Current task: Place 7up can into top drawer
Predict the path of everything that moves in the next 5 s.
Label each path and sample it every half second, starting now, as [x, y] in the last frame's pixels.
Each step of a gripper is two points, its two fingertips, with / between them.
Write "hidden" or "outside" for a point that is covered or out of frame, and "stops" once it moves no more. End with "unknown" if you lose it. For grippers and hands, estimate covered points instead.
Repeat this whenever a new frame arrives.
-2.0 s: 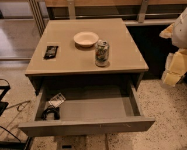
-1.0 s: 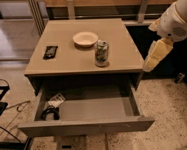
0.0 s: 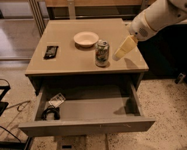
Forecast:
7up can: [102, 53] [102, 53] [102, 53] [102, 53] [102, 53] [102, 53] [102, 53] [103, 53] [106, 53] [108, 72] [109, 79]
robot gripper: [115, 59]/[126, 26] [105, 60]/[118, 30] [98, 63]/[110, 32] [97, 63]/[107, 35] [97, 60]/[103, 40] [96, 57]/[100, 44] [96, 55]/[99, 46] [97, 55]/[100, 44] [100, 56]/[103, 42] [102, 75]/[104, 60] [103, 82]/[105, 67]

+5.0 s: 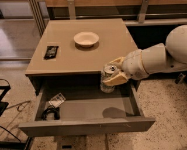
7up can: [109, 79] [107, 85] [103, 96] [100, 104] [99, 107] [98, 103] [97, 100] [98, 101] [99, 102] stops
robot gripper: [103, 82]/[105, 67] [101, 89]/[103, 74] [98, 99]/[100, 85] [95, 108]/[96, 94] [93, 111]/[95, 97] [93, 107]/[94, 94] [92, 104]/[93, 91] [93, 105]/[94, 92] [94, 105]/[95, 93] stops

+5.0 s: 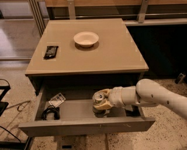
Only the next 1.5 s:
robot gripper: [94, 107]/[95, 94] [94, 107]/[95, 94] [94, 110]/[98, 89] [95, 114]/[101, 85]

